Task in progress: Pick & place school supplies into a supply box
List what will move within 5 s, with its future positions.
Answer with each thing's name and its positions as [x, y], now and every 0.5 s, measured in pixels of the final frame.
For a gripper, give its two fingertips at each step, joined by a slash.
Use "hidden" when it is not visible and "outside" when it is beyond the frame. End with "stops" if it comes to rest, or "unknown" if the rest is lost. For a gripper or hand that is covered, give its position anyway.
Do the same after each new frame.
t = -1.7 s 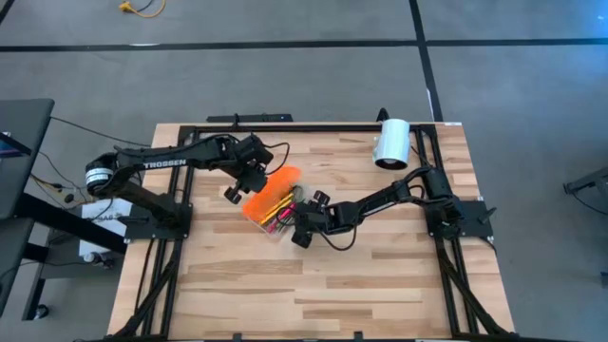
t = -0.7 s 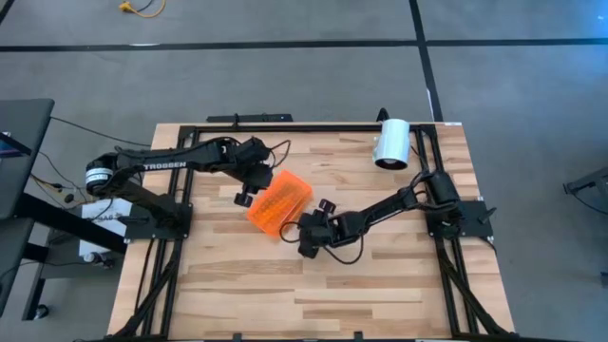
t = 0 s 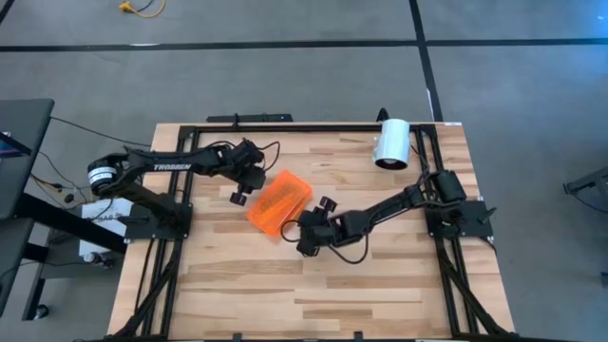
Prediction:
supply box with orange lid: [278, 203] [286, 208] [293, 213] [300, 218] stops
robot's left gripper: [263, 181]/[261, 187] [268, 195]/[265, 201] [277, 213]/[273, 218] [280, 225]/[277, 230] [282, 228]/[278, 234] [285, 217]/[282, 223] [256, 186]/[255, 195] [231, 185]/[230, 193] [233, 191]/[232, 199] [238, 201]/[236, 209] [240, 203]/[239, 210]
robot's right gripper: [301, 223]/[306, 214] [304, 224]/[309, 215] [324, 225]/[328, 216] [329, 224]/[334, 216] [342, 223]/[347, 214] [342, 232]/[345, 223] [325, 228]/[327, 218] [336, 213]/[336, 202] [345, 212]/[345, 201] [352, 216]/[351, 206] [358, 213]/[356, 204]

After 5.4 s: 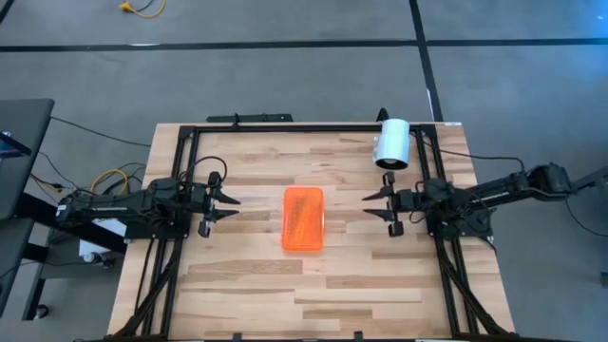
robot's right gripper: [362, 209]/[362, 199] [371, 207]/[370, 197] [382, 205]/[381, 195] [384, 201]/[384, 192] [384, 202]/[383, 193] [380, 195]/[381, 187] stops

